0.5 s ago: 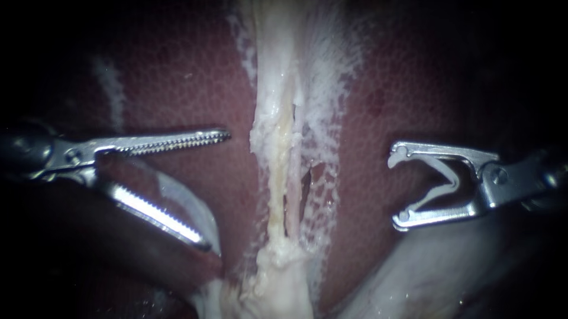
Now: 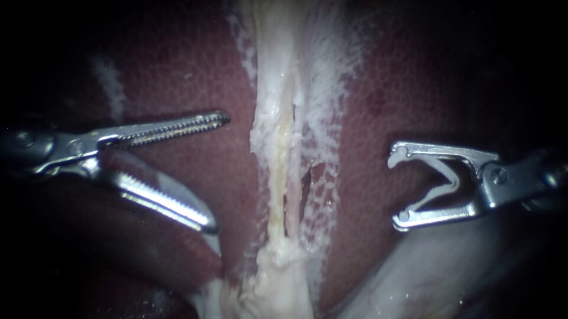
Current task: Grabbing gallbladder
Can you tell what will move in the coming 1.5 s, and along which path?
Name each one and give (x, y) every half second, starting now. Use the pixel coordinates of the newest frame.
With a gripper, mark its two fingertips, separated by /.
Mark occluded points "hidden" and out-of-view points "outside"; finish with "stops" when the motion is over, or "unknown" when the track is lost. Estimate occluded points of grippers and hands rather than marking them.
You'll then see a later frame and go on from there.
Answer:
left gripper: (229, 118)/(215, 229) (253, 119)/(254, 209) (275, 127)/(280, 167) (274, 129)/(276, 144)

